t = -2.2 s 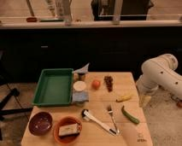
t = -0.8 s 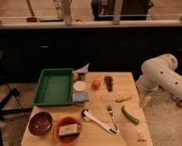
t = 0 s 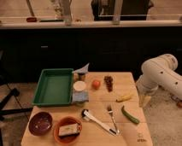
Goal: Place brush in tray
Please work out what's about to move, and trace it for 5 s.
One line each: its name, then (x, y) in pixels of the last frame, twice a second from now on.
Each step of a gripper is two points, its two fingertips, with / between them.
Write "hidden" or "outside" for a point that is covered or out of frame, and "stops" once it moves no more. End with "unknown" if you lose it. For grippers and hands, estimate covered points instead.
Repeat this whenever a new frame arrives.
robot's right gripper: (141, 106)/(135, 86) (141, 106)/(135, 86) (137, 108)/(135, 87) (119, 112)/(125, 93) (116, 113)/(122, 95) (112, 120)/(117, 101) (104, 137)/(109, 116) (104, 137)/(109, 116) (98, 139)/(103, 118) (93, 137)/(98, 116) (95, 133)/(100, 114)

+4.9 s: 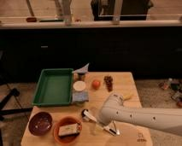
white dish brush: (99, 122) (98, 123) (98, 124) (99, 124) (100, 119) (102, 114) (101, 111) (100, 109) (96, 104) (87, 94) (79, 88)
robot's right gripper: (95, 133)/(100, 113) (94, 133)/(99, 116) (96, 128)/(97, 122) (97, 125)/(97, 124) (98, 121)/(98, 120) (100, 116)/(101, 115) (100, 113)/(100, 111) (100, 113)/(100, 111) (95, 104)/(96, 103) (88, 94)/(88, 93) (79, 90)/(79, 89)

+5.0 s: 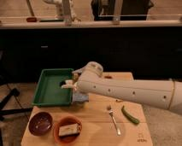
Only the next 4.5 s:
white dish brush: (79, 88) (73, 83) (73, 83) (62, 83) (51, 82) (48, 82) (50, 84) (50, 85) stops
robot's right gripper: (79, 90)/(79, 89) (73, 86)/(73, 84) (72, 85)/(72, 84) (68, 84)/(68, 83) (53, 83)/(53, 82) (48, 83)/(48, 82) (49, 86)/(49, 85) (49, 88)/(48, 87) (50, 89)/(48, 86) (52, 94)/(46, 82)

